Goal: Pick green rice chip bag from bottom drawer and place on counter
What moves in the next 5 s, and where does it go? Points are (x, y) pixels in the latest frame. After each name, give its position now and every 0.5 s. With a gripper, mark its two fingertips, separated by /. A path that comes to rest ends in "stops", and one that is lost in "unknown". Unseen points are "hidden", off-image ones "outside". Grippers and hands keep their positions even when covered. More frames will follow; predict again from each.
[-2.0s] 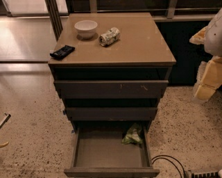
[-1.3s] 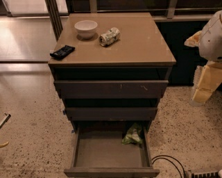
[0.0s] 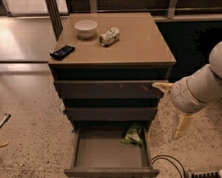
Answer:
robot gripper with tan fingers: (153, 85)/(175, 139) (149, 89)/(172, 141) (138, 102)/(162, 149) (135, 112)/(156, 152) (133, 116)/(152, 152) (133, 115)/(152, 150) (131, 115)/(150, 150) (128, 119)/(147, 150) (126, 123)/(145, 152) (125, 125)/(144, 153) (125, 127)/(142, 153)

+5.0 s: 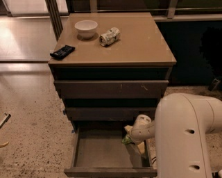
robot gripper with tan fingers: (125, 127)/(142, 153) (124, 128)/(141, 153) (125, 129)/(142, 152) (125, 128)/(141, 150) (125, 128)/(140, 151) (125, 129)/(140, 150) (125, 129)/(140, 150) (126, 129)/(138, 146) (126, 129)/(136, 141) (128, 130)/(133, 136) (128, 131)/(131, 133)

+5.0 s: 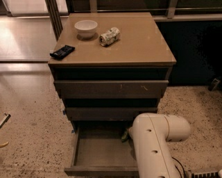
green rice chip bag: (130, 132) (131, 133) (131, 134) (132, 135) (133, 138) (134, 140) (137, 139) (139, 136) (138, 137) (135, 139) (135, 137)
robot gripper with tan fingers: (128, 131)/(131, 133) (129, 131)/(132, 134) (131, 132)/(133, 134) (132, 133)/(134, 135) (134, 137)/(134, 139) (135, 140)/(135, 141) (138, 138)/(138, 139) (140, 135)/(140, 136) (140, 136)/(139, 137) (138, 137)/(137, 138) (139, 136)/(138, 136)

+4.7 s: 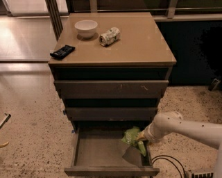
green rice chip bag: (135, 140) (135, 136) (144, 129) (159, 122) (173, 115) (173, 114) (171, 102) (167, 82) (158, 58) (146, 41) (136, 26)
robot gripper with tan fingers: (138, 138)/(137, 139) (140, 136)/(139, 135) (150, 131)/(150, 129) (165, 125)/(165, 123) (180, 119)/(180, 116) (180, 118)/(179, 115) (179, 106)/(178, 103) (176, 87)/(175, 84) (167, 64)/(166, 61) (155, 47)/(153, 44) (145, 30)/(144, 26)

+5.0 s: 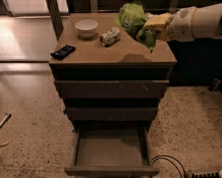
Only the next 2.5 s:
green rice chip bag: (136, 26) (129, 29) (121, 31) (116, 34) (116, 37) (116, 40)
robot gripper with tan fingers: (145, 30)/(144, 26) (137, 32)/(135, 29) (129, 34)/(127, 31) (124, 36)/(122, 33) (124, 39)/(122, 36) (125, 42)/(122, 39)

